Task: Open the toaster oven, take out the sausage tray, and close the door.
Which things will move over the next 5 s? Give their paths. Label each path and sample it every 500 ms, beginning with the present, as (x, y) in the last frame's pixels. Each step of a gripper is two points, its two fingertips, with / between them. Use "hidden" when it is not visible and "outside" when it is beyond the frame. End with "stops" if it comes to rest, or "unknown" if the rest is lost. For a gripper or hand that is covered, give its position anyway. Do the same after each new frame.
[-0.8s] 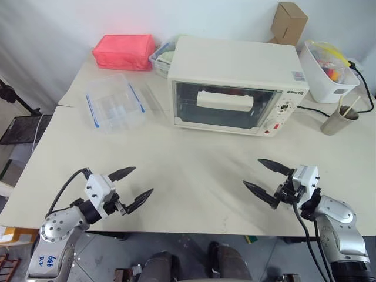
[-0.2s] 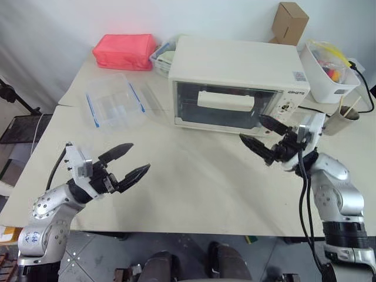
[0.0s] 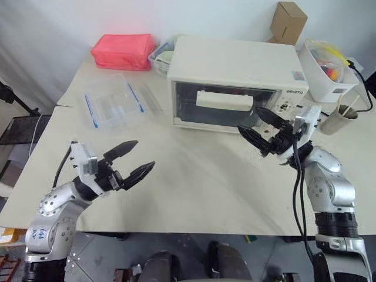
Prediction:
glass toaster oven door: (223, 107) (221, 126) (223, 127) (226, 137) (220, 149) (216, 151) (214, 151) (213, 148) (216, 144) stops
metal baking tray: hidden (222, 93) (223, 93) (228, 94) (226, 94) (223, 93) (220, 92) (218, 91) (219, 95) (217, 113) (214, 130)
red sausage: (233, 92) (233, 92) (235, 93) (241, 93) (237, 93) (234, 92) (232, 92) (231, 91) (234, 93) (235, 108) (245, 123)
red sausage: hidden hidden hidden hidden hidden hidden hidden hidden (203, 85) (201, 101) (208, 115)
red sausage: hidden hidden hidden hidden hidden hidden hidden hidden (217, 89) (216, 106) (216, 118)
left gripper: (138, 142)/(155, 162) (142, 129)/(158, 144) (170, 103)/(174, 108) (185, 113)/(186, 115) (187, 141)/(188, 143) (167, 139)/(178, 152) (162, 134)/(176, 148) (173, 112)/(187, 125) (184, 96)/(196, 108) (180, 96)/(192, 107) (170, 108)/(182, 118)
right gripper: (254, 108)/(237, 125) (244, 136)/(226, 160) (244, 141)/(227, 167) (267, 165)/(249, 188) (295, 145)/(268, 165) (239, 107)/(217, 131) (219, 97)/(206, 112) (214, 96)/(209, 104) (211, 99)/(211, 104) (213, 118)/(214, 121) (212, 134)/(213, 137)

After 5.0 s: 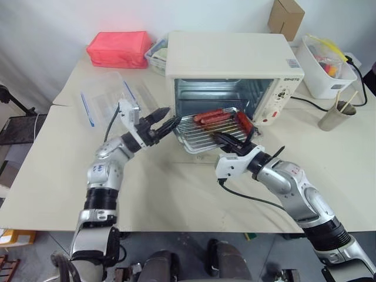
glass toaster oven door: (216, 143) (219, 144) (220, 145) (220, 145) (220, 145) (221, 146) (221, 146) (222, 145) (225, 120) (230, 104) (237, 105)
metal baking tray: (214, 130) (211, 132) (209, 132) (203, 134) (188, 139) (169, 146) (146, 158) (131, 158) (127, 158) (152, 162) (184, 165)
red sausage: (245, 123) (245, 120) (245, 120) (239, 121) (224, 124) (204, 131) (181, 140) (160, 133) (154, 131) (182, 143) (216, 157)
red sausage: (208, 115) (216, 111) (218, 110) (214, 110) (199, 115) (178, 123) (154, 137) (139, 141) (135, 143) (159, 150) (193, 157)
red sausage: (216, 118) (218, 116) (218, 116) (214, 116) (200, 123) (181, 134) (159, 150) (146, 149) (143, 149) (165, 158) (197, 167)
left gripper: (170, 108)/(182, 118) (171, 134)/(174, 138) (173, 135)/(171, 143) (181, 133)/(178, 140) (173, 141)/(171, 145) (152, 151)/(151, 155) (130, 165)/(129, 169) (119, 168)/(119, 172) (117, 170)/(118, 173) (137, 171)/(137, 174) (167, 168)/(165, 171)
right gripper: (212, 134)/(213, 137) (210, 135)/(211, 139) (207, 136)/(208, 140) (201, 139)/(202, 143) (212, 145)/(213, 148) (237, 151)/(238, 154) (269, 156)/(269, 158) (255, 158)/(256, 161) (261, 125)/(261, 128) (270, 136)/(264, 149) (282, 167)/(270, 194)

